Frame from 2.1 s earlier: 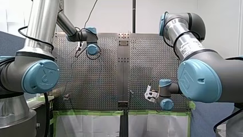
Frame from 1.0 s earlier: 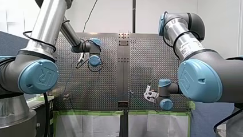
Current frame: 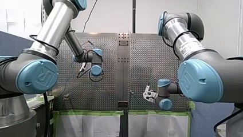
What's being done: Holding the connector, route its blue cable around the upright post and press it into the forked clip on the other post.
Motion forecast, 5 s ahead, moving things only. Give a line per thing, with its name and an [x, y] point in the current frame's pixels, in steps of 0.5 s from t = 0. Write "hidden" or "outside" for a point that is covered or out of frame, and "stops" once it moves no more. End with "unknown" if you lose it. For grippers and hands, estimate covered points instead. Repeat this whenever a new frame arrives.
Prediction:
robot's left gripper: [97, 72] [96, 79] [96, 83] [97, 91] [102, 92] [103, 95] [105, 99] [111, 101] [115, 99] [119, 98] [122, 95]

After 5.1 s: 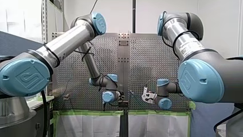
robot's left gripper: [122, 95] [124, 94] [124, 95] [123, 93] [122, 93] [121, 92] [123, 92] [126, 91] [125, 97] stops
robot's right gripper: [151, 95] [150, 95] [149, 95] [148, 95] [148, 95] [148, 95] [151, 95] [156, 95] [158, 95] [158, 98] [158, 98]

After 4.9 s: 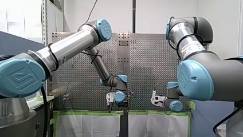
robot's right gripper: [158, 98] [158, 98] [160, 97] [161, 101] [161, 100] [161, 100] [163, 100] stops

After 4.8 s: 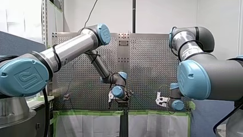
robot's left gripper: [127, 98] [125, 95] [127, 97] [128, 96] [129, 95] [130, 95] [130, 95] [127, 94] [124, 91] [122, 89] [121, 82]

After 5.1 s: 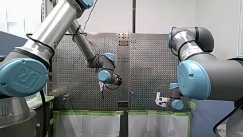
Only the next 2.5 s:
robot's left gripper: [120, 81] [117, 76] [114, 74] [109, 71] [105, 67] [101, 69]
robot's right gripper: [163, 100] [163, 100] [163, 100] [166, 99] [166, 92] [165, 85]

